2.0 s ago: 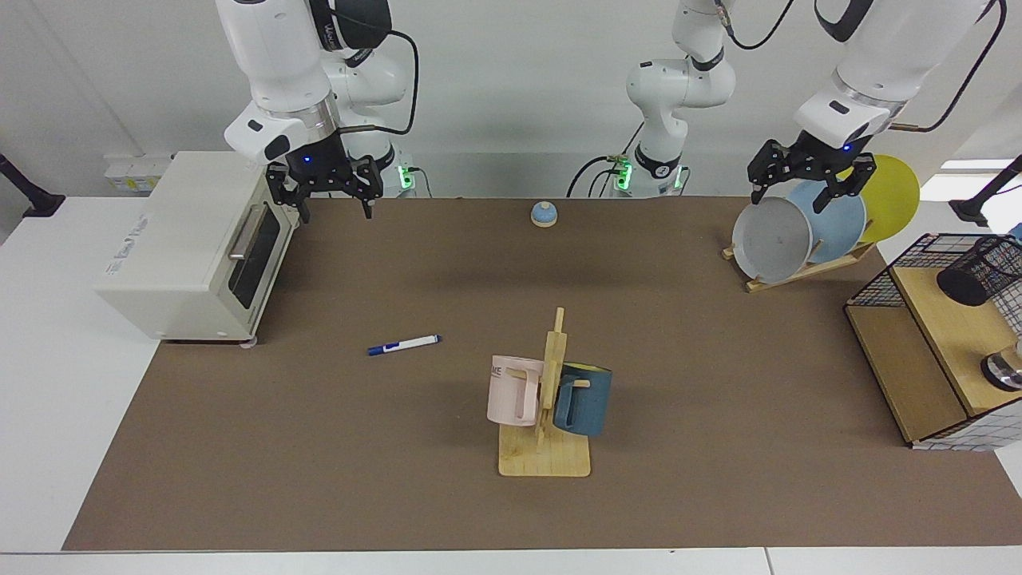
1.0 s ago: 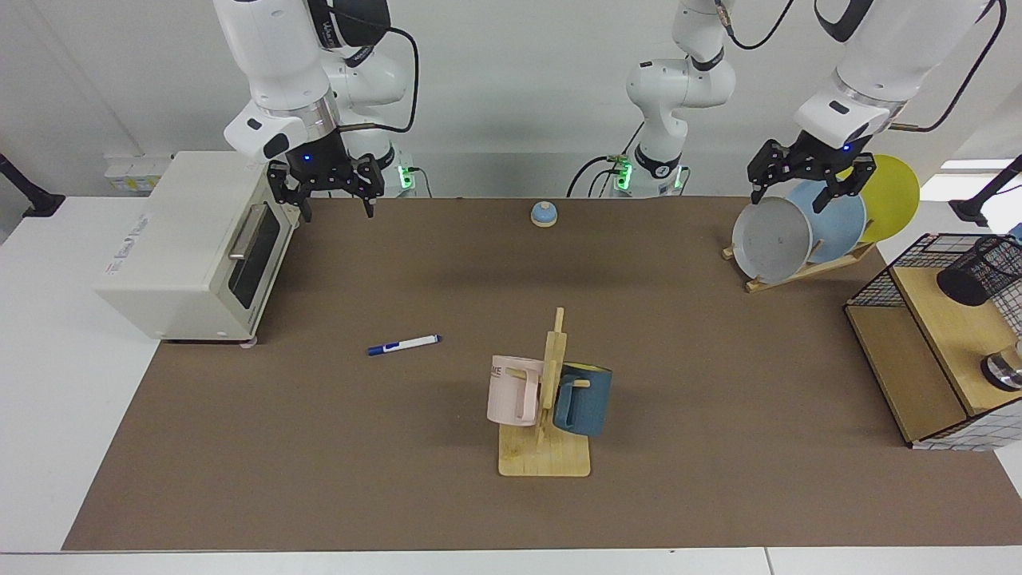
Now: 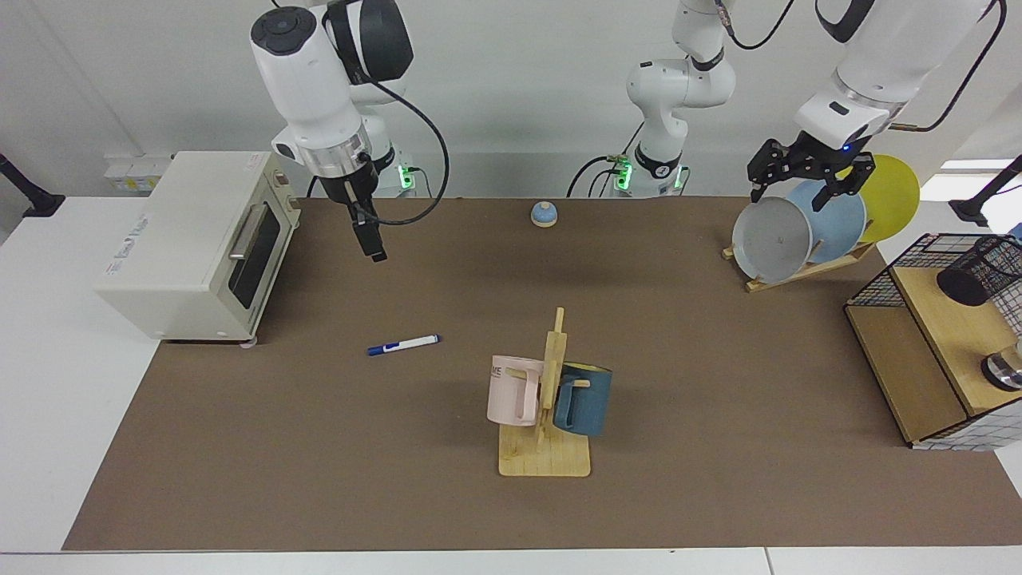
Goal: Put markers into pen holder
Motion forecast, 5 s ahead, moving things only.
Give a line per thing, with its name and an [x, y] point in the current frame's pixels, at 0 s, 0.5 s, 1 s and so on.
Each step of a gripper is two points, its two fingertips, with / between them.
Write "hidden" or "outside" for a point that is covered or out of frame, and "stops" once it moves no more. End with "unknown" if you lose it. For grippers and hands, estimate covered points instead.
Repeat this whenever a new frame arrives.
white marker with blue cap: [402, 345] [402, 345] [402, 345] [402, 345] [402, 345] [402, 345] [402, 345] [395, 326] [390, 275] [408, 233] [444, 200]
robot's right gripper: [372, 221]/[381, 258] [372, 265]/[376, 304] [382, 292]/[385, 329] [391, 315]/[394, 350] [392, 323]/[397, 358] [395, 335]/[398, 358] [394, 346]/[395, 352] [389, 336]/[390, 342] [372, 276]/[374, 282] [370, 224]/[372, 230] [441, 202]/[443, 208]

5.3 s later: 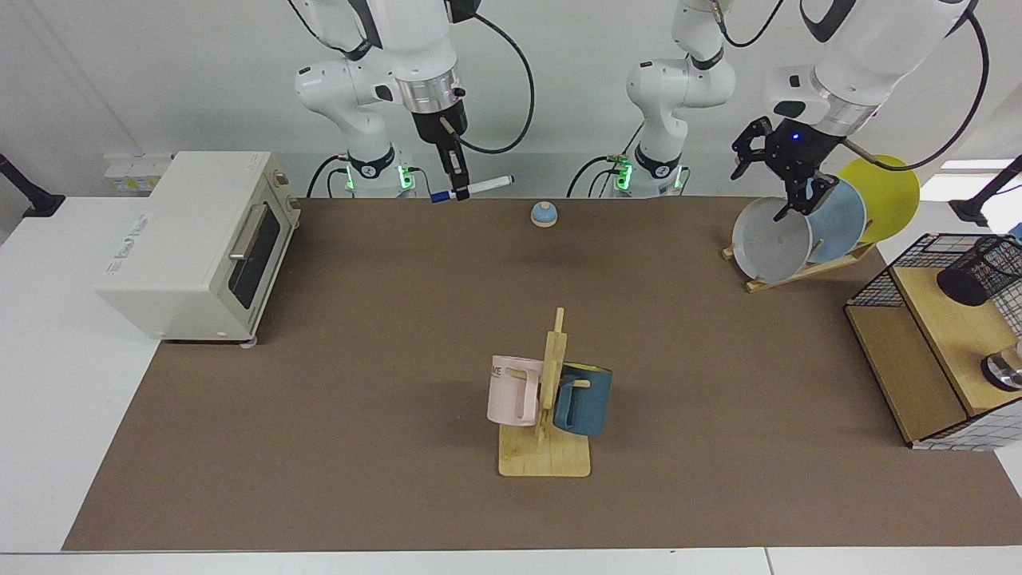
white marker with blue cap: [471, 188] [518, 181] [541, 200] [551, 203] [551, 203] [551, 204] [549, 206] [548, 208] [558, 209] [571, 220] [593, 228]
robot's left gripper: [733, 179]/[771, 218] [674, 165]/[702, 208] [608, 163]/[631, 202] [562, 177]/[582, 213] [553, 187]/[570, 217] [550, 194]/[566, 222] [555, 203]/[562, 218] [556, 207]/[560, 214] [560, 210]/[564, 218] [581, 217]/[586, 224] [638, 226]/[644, 233]
robot's right gripper: [467, 189]/[469, 195] [506, 184]/[508, 190] [534, 205]/[536, 211] [541, 206]/[543, 212] [541, 207]/[543, 213] [541, 207]/[543, 213] [540, 209]/[542, 215] [540, 211]/[542, 217] [515, 199]/[529, 229] [436, 215]/[466, 242] [380, 230]/[421, 247]

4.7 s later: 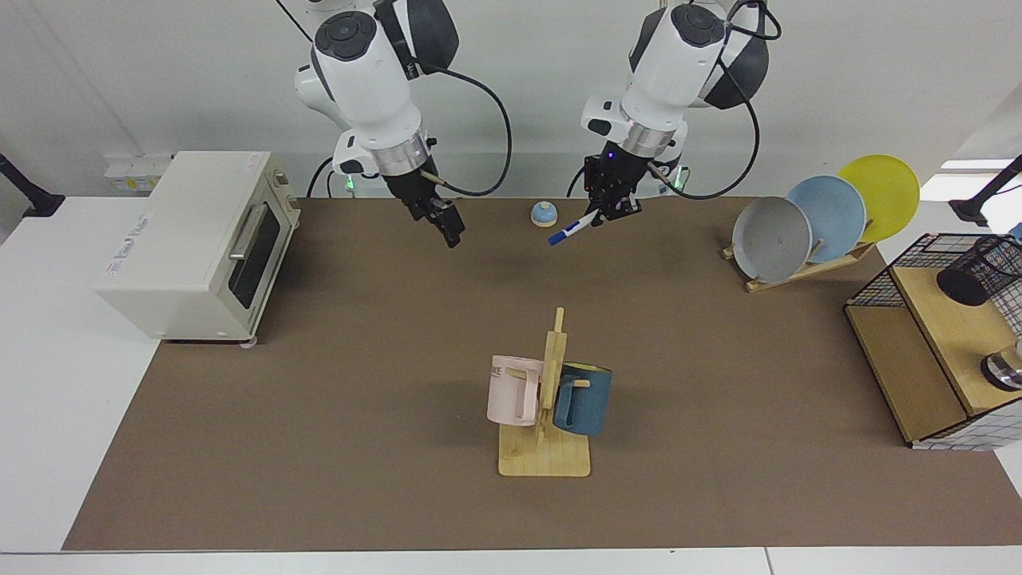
white marker with blue cap: [577, 225] [611, 230] [785, 235] [851, 226] hidden hidden hidden hidden hidden hidden [1016, 256]
robot's left gripper: [595, 219]/[601, 226] [676, 233]/[683, 239] [807, 226]/[816, 232] [970, 160]/[982, 164] outside outside outside outside outside outside outside
robot's right gripper: [411, 222]/[446, 245] [358, 235]/[404, 248] [339, 238]/[390, 245] [329, 228]/[380, 235] [292, 209]/[347, 214] stops

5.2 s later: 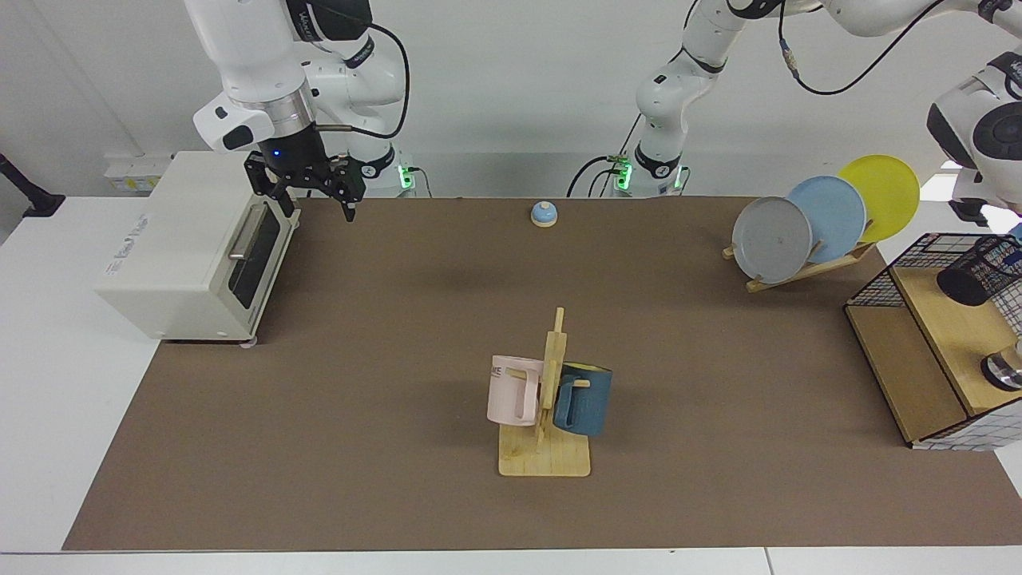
white marker with blue cap: [1016, 256] [991, 266] [985, 270] stops
robot's left gripper: outside [1014, 246]/[1020, 254] [1011, 252]/[1018, 260] [1011, 253]/[1017, 261] [1006, 252]/[1015, 263] [1007, 251]/[1015, 262] outside [991, 201]/outside [904, 183]/[960, 212] [839, 179]/[898, 201] [785, 180]/[843, 193]

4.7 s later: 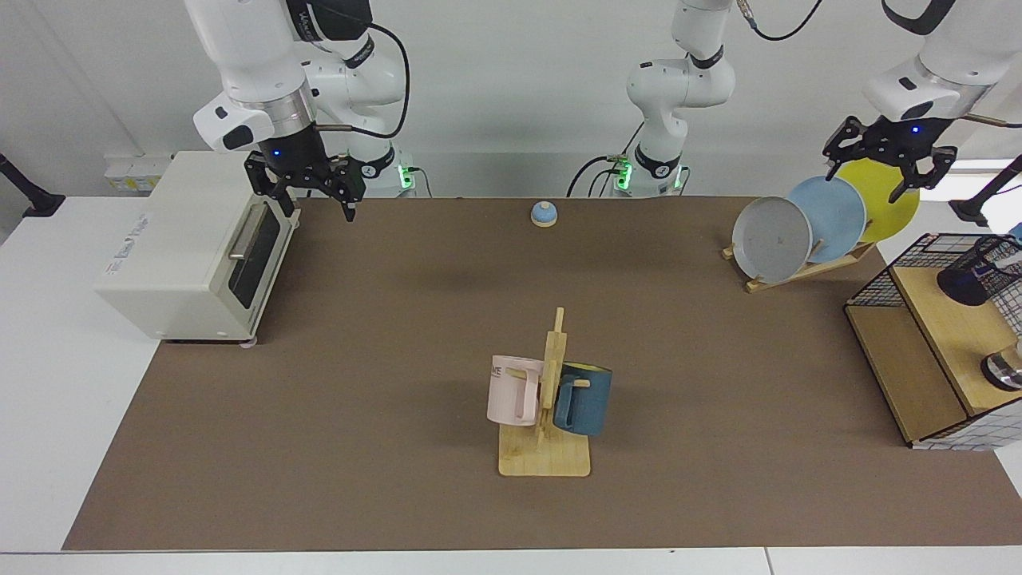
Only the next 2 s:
robot's left gripper: [815, 178]/[874, 193] [771, 182]/[829, 194] [769, 187]/[828, 198] [762, 197]/[821, 209] [761, 203]/[819, 214]

